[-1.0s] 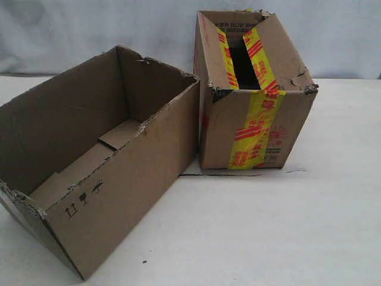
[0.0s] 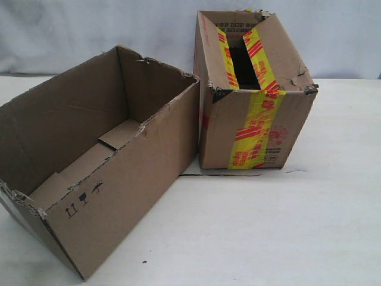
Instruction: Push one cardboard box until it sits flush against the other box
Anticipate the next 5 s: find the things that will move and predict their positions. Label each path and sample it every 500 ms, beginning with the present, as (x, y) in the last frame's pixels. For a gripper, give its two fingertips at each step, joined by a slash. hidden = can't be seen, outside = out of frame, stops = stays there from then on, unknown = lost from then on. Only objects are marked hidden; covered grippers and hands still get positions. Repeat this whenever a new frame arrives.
open plain cardboard box: (98, 156) (107, 140) (122, 113) (138, 89) stops
robot's left gripper: outside (44, 203)/(44, 203) (102, 154)/(102, 154) (140, 127)/(140, 127) (142, 128)/(142, 128) (48, 168)/(48, 168) (10, 193)/(10, 193) outside outside outside outside

